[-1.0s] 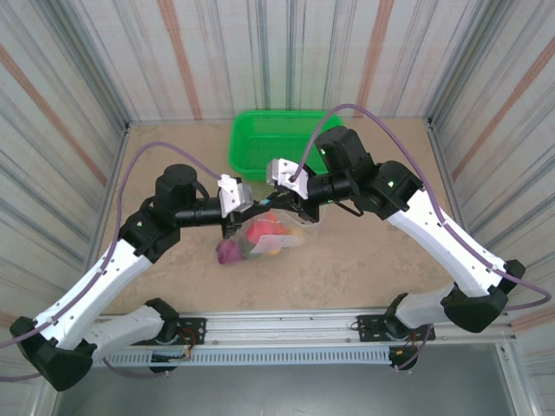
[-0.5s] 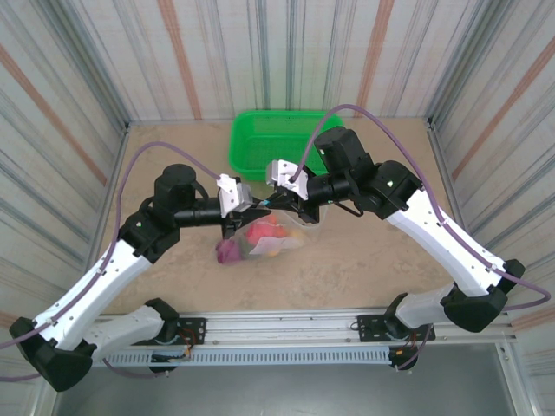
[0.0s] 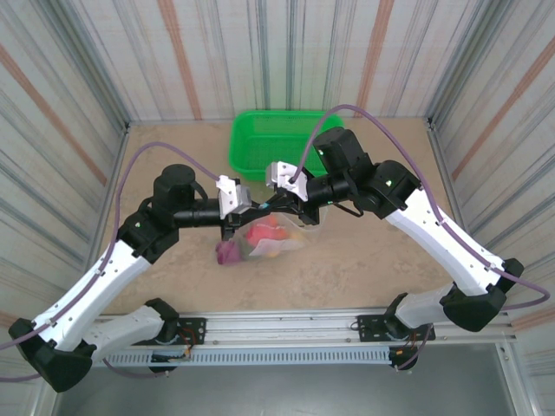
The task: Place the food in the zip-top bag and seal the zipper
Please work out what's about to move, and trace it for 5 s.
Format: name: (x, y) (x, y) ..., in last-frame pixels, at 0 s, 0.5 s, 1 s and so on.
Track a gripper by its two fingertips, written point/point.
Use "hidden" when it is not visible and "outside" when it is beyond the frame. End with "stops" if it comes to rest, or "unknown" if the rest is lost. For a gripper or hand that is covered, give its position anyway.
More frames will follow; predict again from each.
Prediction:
clear zip-top bag of food: (268, 234) (266, 234) (260, 230) (256, 225) (251, 216) (248, 208) (248, 210) (262, 222) (293, 228) stops
robot's left gripper: (269, 210)/(269, 213) (266, 210)/(266, 210) (251, 200)/(251, 200) (228, 187)/(228, 187) (211, 179)/(211, 179) (204, 175)/(204, 175) (200, 182)/(200, 182) (237, 161)/(237, 161) (220, 146)/(250, 157) (202, 167)/(233, 182) (167, 191)/(199, 195)
robot's right gripper: (269, 210)/(269, 208) (269, 209)/(269, 207) (274, 201)/(274, 199) (287, 193)/(288, 191) (300, 190)/(301, 188) (316, 182)/(317, 181) (312, 200)/(313, 199) (324, 211)/(325, 211) (349, 238)/(366, 244) (346, 190)/(378, 193) (359, 187)/(392, 184)

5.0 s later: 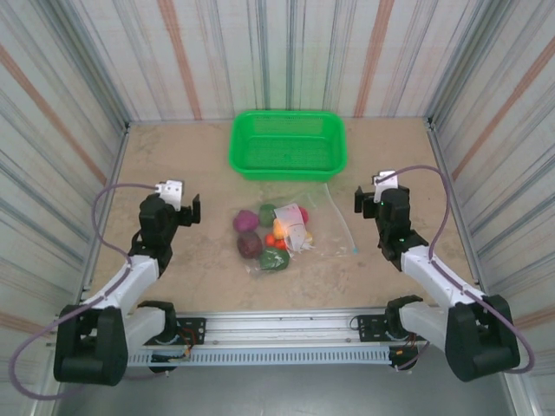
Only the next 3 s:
robot's right gripper: (360, 188)/(393, 185) (377, 197)/(406, 201) (370, 186)/(398, 189) (371, 188)/(399, 191) (371, 188)/(399, 191) (365, 191)/(392, 191) (369, 190)/(397, 192)

